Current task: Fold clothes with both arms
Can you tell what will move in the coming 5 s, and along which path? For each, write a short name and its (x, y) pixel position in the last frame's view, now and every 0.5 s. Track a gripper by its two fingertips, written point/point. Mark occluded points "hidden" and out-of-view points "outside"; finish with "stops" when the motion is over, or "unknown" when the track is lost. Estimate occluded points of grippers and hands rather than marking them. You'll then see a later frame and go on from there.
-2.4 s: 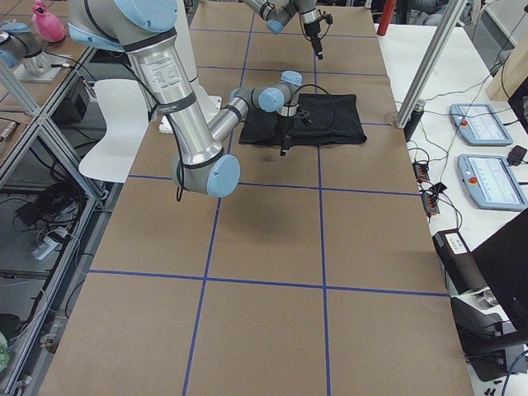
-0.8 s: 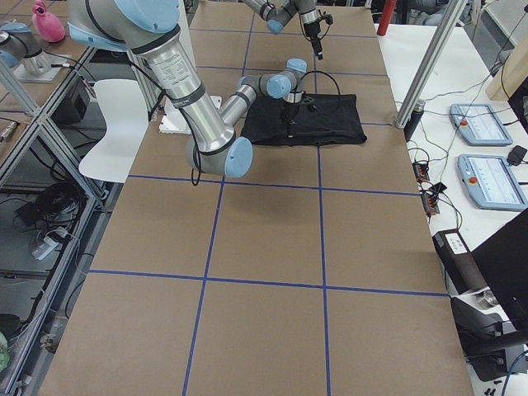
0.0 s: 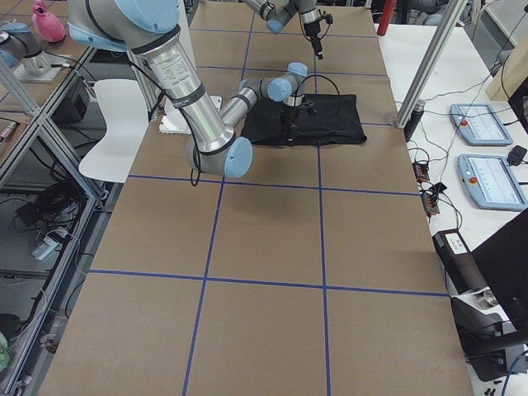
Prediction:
robot's right gripper: (282, 133)/(288, 144) (286, 138)/(292, 148) (290, 147)/(296, 158) (293, 136)/(299, 148) (295, 126)/(302, 137) (298, 128)/(305, 139) (298, 132)/(305, 143) (301, 137)/(308, 148) (304, 148)/(310, 159) (310, 137)/(316, 151) (309, 132)/(315, 144)

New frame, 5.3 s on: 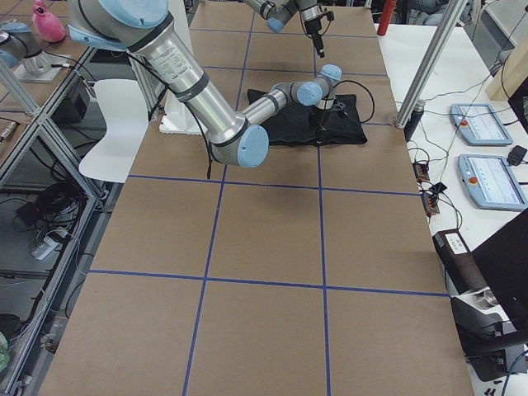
robot's left gripper: (320, 55)/(323, 58) (321, 51)/(323, 53) (321, 50)/(323, 52) (322, 50)/(324, 51) (321, 49)/(323, 51) (319, 48)/(321, 50) (317, 47)/(320, 49) (295, 61)/(298, 63) (268, 79)/(272, 81) (254, 86)/(258, 88) (251, 89)/(255, 92)
robot's right gripper: (310, 134)/(316, 146) (312, 135)/(318, 147) (317, 135)/(324, 146) (323, 134)/(330, 145) (326, 139)/(333, 150) (331, 143)/(340, 155) (332, 135)/(340, 148) (325, 119)/(329, 135) (310, 115)/(311, 133) stops

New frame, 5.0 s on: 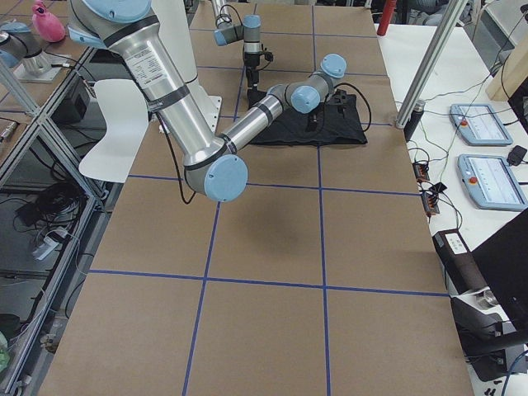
robot's right gripper: (307, 112)/(307, 130) (308, 112)/(307, 130) (308, 112)/(308, 130) (308, 112)/(308, 130) (308, 112)/(308, 131) (306, 115)/(306, 133) (286, 113)/(284, 130) (272, 113)/(268, 128) (261, 121)/(256, 135) (254, 126)/(250, 138) (251, 126)/(247, 139)

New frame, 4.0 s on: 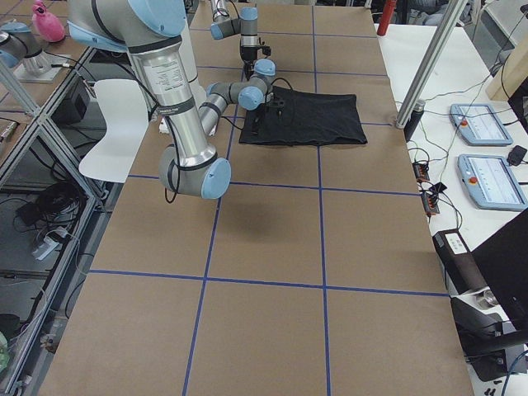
robot's right gripper: (261, 121)/(256, 135) (254, 126)/(249, 138) (251, 126)/(247, 139) (251, 126)/(247, 140) (251, 128)/(247, 142) (250, 129)/(247, 142) (249, 130)/(246, 142) (248, 130)/(245, 142) (248, 131)/(245, 143) stops

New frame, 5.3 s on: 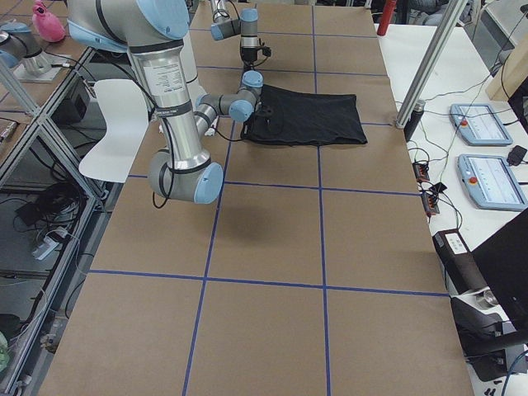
black garment: (302, 117) (300, 116) (295, 116) (285, 118) (279, 116) (278, 115) (285, 115) (291, 115) (295, 116) (299, 116) (302, 117)
robot's left gripper: (250, 89)/(250, 89) (250, 88)/(250, 89) (248, 85)/(248, 85) (241, 84)/(241, 84) (228, 79)/(229, 79) (237, 71)/(237, 71) (260, 70)/(260, 70) (285, 72)/(286, 72) (301, 73)/(301, 74) (307, 76)/(308, 76) (312, 82)/(312, 82)
robot's right gripper: (246, 136)/(246, 138) (248, 131)/(248, 132) (237, 125)/(237, 126) (224, 121)/(223, 122) (223, 120)/(223, 121) (239, 114)/(239, 114) (261, 106)/(261, 107) (288, 107)/(287, 107) (306, 109)/(306, 110) (313, 112)/(313, 113) (318, 115)/(317, 116)

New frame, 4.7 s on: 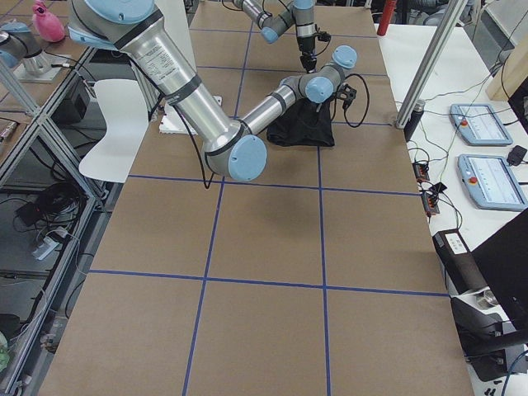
robot's left gripper: (310, 79)/(310, 79) (314, 84)/(314, 84) (319, 86)/(319, 86) (320, 86)/(321, 86) (322, 87)/(323, 87) (325, 81)/(331, 84) (328, 74)/(338, 77) (330, 70)/(340, 74) stops
robot's right gripper: (316, 113)/(315, 113) (317, 118)/(317, 119) (319, 129)/(319, 130) (321, 133)/(321, 133) (323, 130)/(322, 131) (329, 126)/(325, 134) (326, 114)/(320, 129) (316, 107)/(316, 122) (309, 108)/(313, 123) (307, 111)/(311, 124) (302, 114)/(306, 124)

